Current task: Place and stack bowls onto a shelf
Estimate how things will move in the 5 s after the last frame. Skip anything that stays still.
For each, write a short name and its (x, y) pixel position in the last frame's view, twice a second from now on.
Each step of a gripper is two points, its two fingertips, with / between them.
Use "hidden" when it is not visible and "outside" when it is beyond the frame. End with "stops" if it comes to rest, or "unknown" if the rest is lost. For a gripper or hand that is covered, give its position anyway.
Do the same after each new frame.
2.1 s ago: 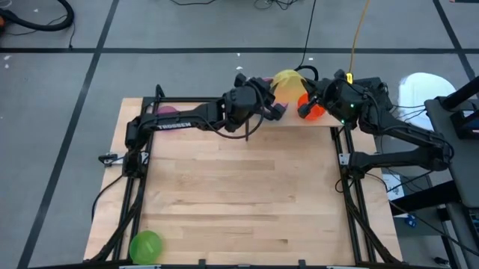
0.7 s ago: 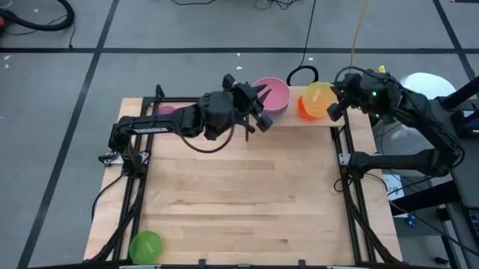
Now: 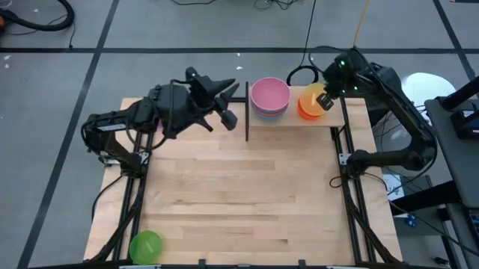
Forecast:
robot's left gripper: (237, 79)/(241, 83) (232, 83)/(235, 86) (232, 83)/(235, 86) (226, 80)/(229, 83) (208, 104)/(211, 107) (198, 154)/(200, 156) (179, 195)/(181, 198) (163, 222)/(166, 223) (158, 242)/(161, 243) (157, 243)/(160, 244) (161, 241)/(164, 242)
robot's right gripper: (325, 88)/(325, 88) (320, 90)/(320, 90) (319, 94)/(319, 94) (317, 93)/(319, 90) (322, 86)/(325, 82) (323, 80)/(326, 75) (320, 78)/(322, 74) (312, 89)/(313, 84) (311, 100)/(312, 95) stops

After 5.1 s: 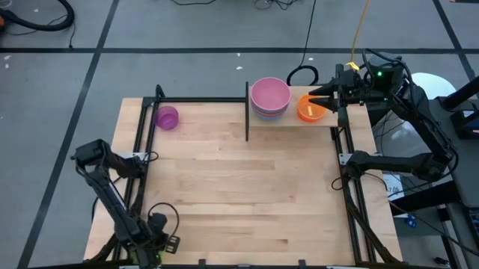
green translucent bowl: (147, 252) (153, 257) (161, 253) (165, 246) (165, 246) (165, 246) (165, 247) (165, 247) (165, 246) (172, 240) (186, 203)
robot's left gripper: (161, 242)/(164, 243) (158, 248)/(161, 249) (157, 246)/(160, 247) (159, 249)/(162, 250) (156, 236)/(159, 237) (154, 233)/(157, 234) (153, 233)/(156, 235) (154, 234)/(156, 235) (158, 236)/(161, 238) (164, 233)/(164, 234) (180, 198)/(180, 198)
robot's right gripper: (309, 99)/(309, 94) (309, 99)/(309, 94) (309, 99)/(309, 94) (309, 99)/(309, 94) (305, 99)/(305, 94) (298, 101)/(298, 95) stops

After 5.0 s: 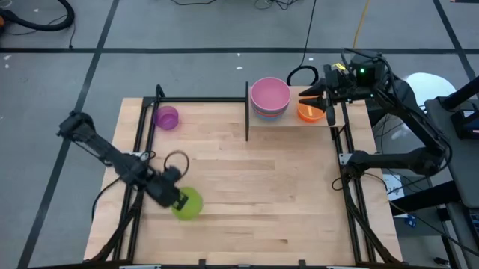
green translucent bowl: (186, 203) (212, 151) (249, 115) (284, 90) (291, 70) (287, 63) (285, 58) (286, 59) (288, 60) (290, 60) (294, 64)
robot's left gripper: (180, 198)/(180, 198) (206, 147)/(206, 147) (243, 105)/(243, 105) (277, 79)/(277, 79) (283, 58)/(283, 58) (275, 50)/(275, 50) (272, 47)/(272, 47) (274, 51)/(274, 51) (276, 56)/(276, 56) (276, 59)/(279, 61) (281, 59)/(287, 65)
robot's right gripper: (300, 100)/(300, 95) (316, 96)/(317, 90) (329, 90)/(332, 84) (326, 94)/(328, 89) (322, 90)/(324, 84) (307, 78)/(310, 73) (299, 72)/(302, 67) (298, 65)/(302, 61) (301, 60)/(305, 57) (303, 59)/(303, 59) (306, 62)/(306, 62)

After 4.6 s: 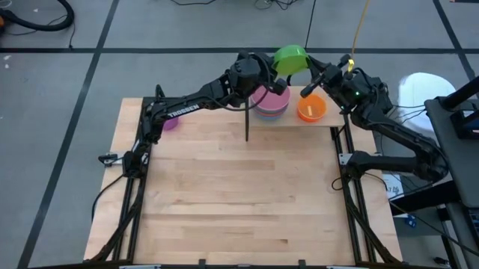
green translucent bowl: (290, 61) (295, 65) (298, 71) (311, 84) (320, 99) (318, 105) (314, 104) (311, 101) stops
robot's left gripper: (276, 59)/(280, 62) (283, 61)/(288, 67) (292, 75)/(296, 82) (283, 74)/(288, 82) (259, 71)/(264, 79) (242, 74)/(246, 82) (241, 80)/(245, 88) (240, 82)/(244, 90) (221, 78)/(226, 85) (193, 78)/(200, 81) (183, 81)/(190, 83)
robot's right gripper: (303, 59)/(303, 59) (308, 61)/(308, 61) (316, 62)/(316, 62) (322, 75)/(322, 75) (330, 84)/(330, 84) (326, 96)/(326, 96) (323, 95)/(323, 95) (318, 91)/(319, 90) (314, 89)/(316, 85) (317, 76)/(319, 71) (327, 75)/(330, 70)

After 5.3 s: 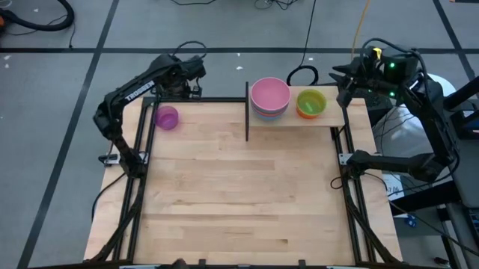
purple translucent bowl: (166, 117) (166, 117) (166, 117) (167, 120) (177, 135) (186, 150) (219, 152) (248, 143) (259, 152) (259, 165) (257, 170)
robot's left gripper: (175, 96)/(181, 97) (165, 116)/(170, 117) (169, 121)/(175, 123) (170, 124)/(175, 126) (175, 132)/(175, 132) (191, 157)/(191, 157) (228, 169)/(228, 169) (251, 151)/(251, 151) (253, 170)/(253, 170) (250, 177)/(250, 177) (245, 183)/(245, 183)
robot's right gripper: (329, 74)/(332, 69) (329, 74)/(332, 69) (329, 73)/(332, 68) (329, 72)/(332, 67) (329, 71)/(332, 66) (324, 83)/(326, 78) (305, 106)/(305, 102) (305, 107)/(304, 103) (292, 122)/(291, 119) (277, 140)/(274, 138) (270, 147)/(267, 145)

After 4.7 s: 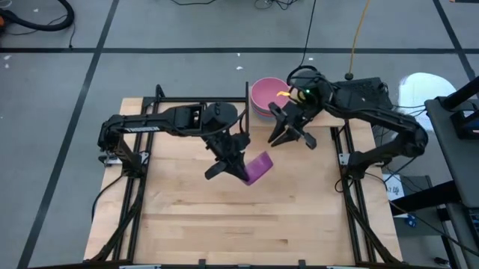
robot's right gripper: (272, 144)/(269, 141) (269, 149)/(266, 147) (270, 156)/(267, 154) (266, 153)/(263, 151) (262, 151)/(259, 149) (265, 153)/(262, 151) (262, 158)/(259, 157) (268, 161)/(267, 160) stops

